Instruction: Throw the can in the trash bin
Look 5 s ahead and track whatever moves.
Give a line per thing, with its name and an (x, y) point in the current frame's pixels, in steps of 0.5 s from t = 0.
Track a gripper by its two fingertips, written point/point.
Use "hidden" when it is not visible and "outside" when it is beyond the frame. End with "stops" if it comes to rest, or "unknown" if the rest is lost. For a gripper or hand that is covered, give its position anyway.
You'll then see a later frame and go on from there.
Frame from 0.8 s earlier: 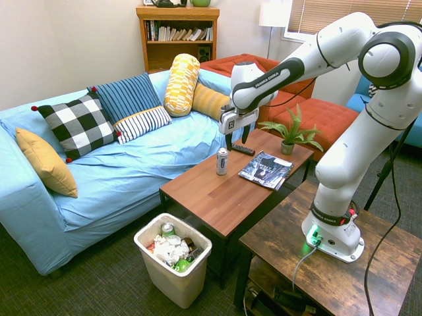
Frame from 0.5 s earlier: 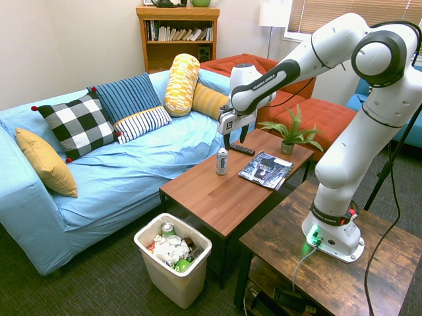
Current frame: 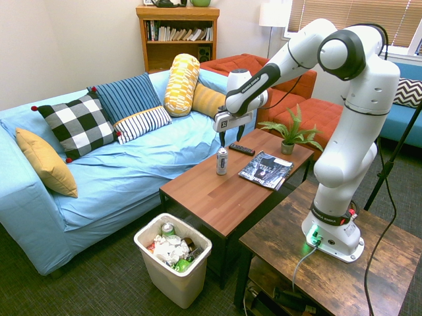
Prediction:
silver drink can: (222, 161) (222, 161) (222, 161) (222, 161) (222, 161) (221, 161) (203, 151) (182, 170) (162, 201) (158, 211) (159, 213)
robot gripper: (223, 147)/(238, 141) (215, 149)/(230, 145) (215, 153)/(229, 150) (214, 159)/(229, 155) (214, 162)/(228, 158) (216, 162)/(226, 159) (198, 152)/(208, 148) (178, 172)/(187, 167) (159, 205)/(167, 197) (155, 216)/(163, 207) (156, 218)/(163, 210)

